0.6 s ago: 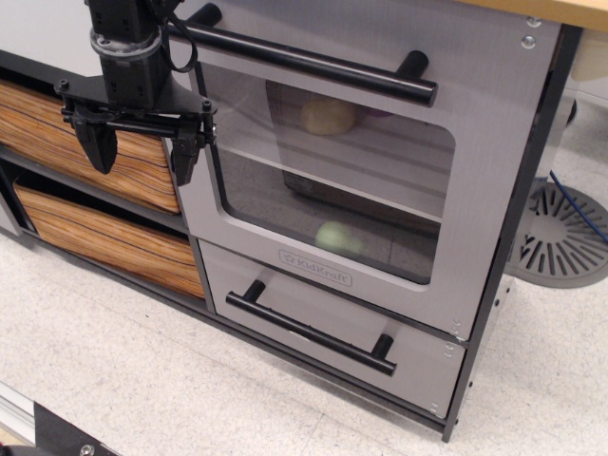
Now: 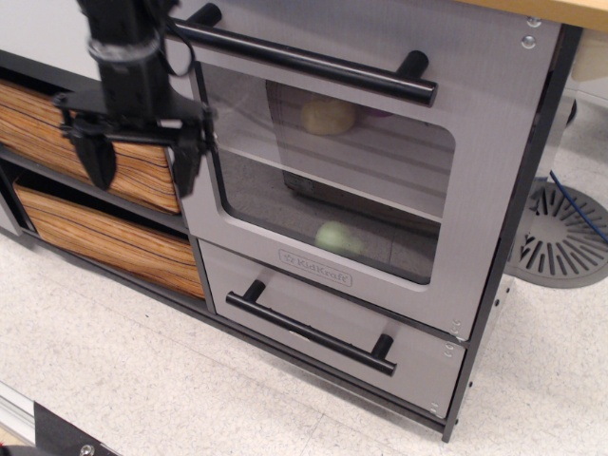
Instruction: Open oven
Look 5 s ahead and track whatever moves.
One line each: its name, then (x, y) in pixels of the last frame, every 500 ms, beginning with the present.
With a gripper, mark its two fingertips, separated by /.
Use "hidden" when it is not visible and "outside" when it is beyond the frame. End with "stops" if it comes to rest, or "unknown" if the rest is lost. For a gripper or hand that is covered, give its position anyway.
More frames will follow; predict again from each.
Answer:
gray toy oven door with window and black handle: (334, 144) (334, 144) (334, 144) (334, 144) (334, 144) (311, 156) (309, 158) (306, 160) (305, 161) stops
black robot gripper: (105, 188)/(185, 195) (128, 153)/(201, 136) (152, 118)/(216, 78) (177, 92)/(235, 35) (209, 107)/(262, 50) (171, 154)/(226, 94) (122, 186)/(188, 144) (73, 219)/(149, 195) (29, 229)/(98, 216) (0, 203)/(46, 189) (0, 165)/(63, 146)

